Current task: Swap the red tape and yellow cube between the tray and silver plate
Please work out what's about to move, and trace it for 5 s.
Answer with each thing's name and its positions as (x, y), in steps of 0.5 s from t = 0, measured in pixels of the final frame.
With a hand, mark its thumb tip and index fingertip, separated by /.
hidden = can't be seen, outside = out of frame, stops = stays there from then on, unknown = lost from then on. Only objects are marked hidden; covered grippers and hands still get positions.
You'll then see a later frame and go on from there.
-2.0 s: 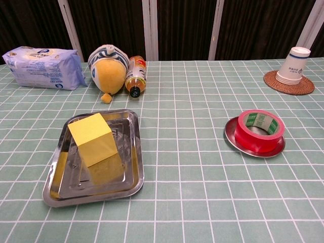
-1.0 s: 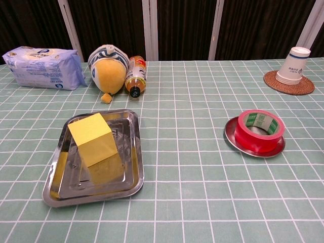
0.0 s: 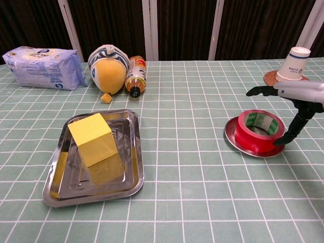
red tape roll: (259, 131) (258, 132) (252, 129) (205, 111) (187, 120) (186, 123) stops
yellow cube: (93, 139) (93, 139) (93, 139) (93, 139) (93, 139) (93, 139) (93, 139) (93, 139) (93, 139) (89, 139) (132, 135)
left robot hand: outside outside outside outside outside outside (50, 140)/(90, 94) (71, 146)/(108, 102) (83, 157)/(118, 120) (86, 151)/(108, 130) (133, 146)/(154, 126)
right robot hand: (274, 143)/(247, 95) (268, 147)/(243, 106) (258, 144)/(237, 108) (211, 124)/(193, 89) (195, 129)/(172, 87) (262, 115)/(233, 60) outside outside outside outside outside

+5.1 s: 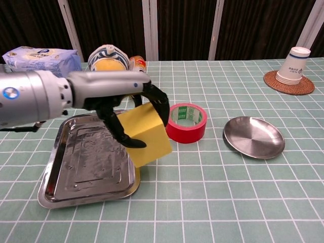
red tape roll: (186, 123) (186, 123) (186, 123) (186, 123) (186, 123) (186, 123) (187, 127) (182, 108) (89, 118) (85, 134) (91, 144)
yellow cube: (143, 134) (187, 157) (188, 160) stops
left robot hand: (145, 145)/(166, 125) (190, 169)/(212, 145) (182, 157)/(213, 117) (178, 113)/(198, 73) (183, 130)/(199, 96) (187, 137)/(208, 105) (186, 140)/(208, 111) (188, 123)/(203, 93) (88, 137)/(116, 104) (81, 153)/(111, 121) (76, 143)/(113, 98)

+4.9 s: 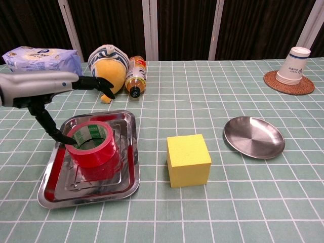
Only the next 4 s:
yellow cube: (188, 160) (188, 160) (188, 160) (188, 160) (195, 162) (233, 116) (260, 125) (256, 126) (255, 127)
right robot hand: outside (315, 148)/(272, 73) (214, 202)/(165, 133) (195, 194)/(155, 133) (190, 177)/(164, 138) (228, 127)/(206, 92) (256, 133)/(235, 103) (280, 121)/(254, 73) outside

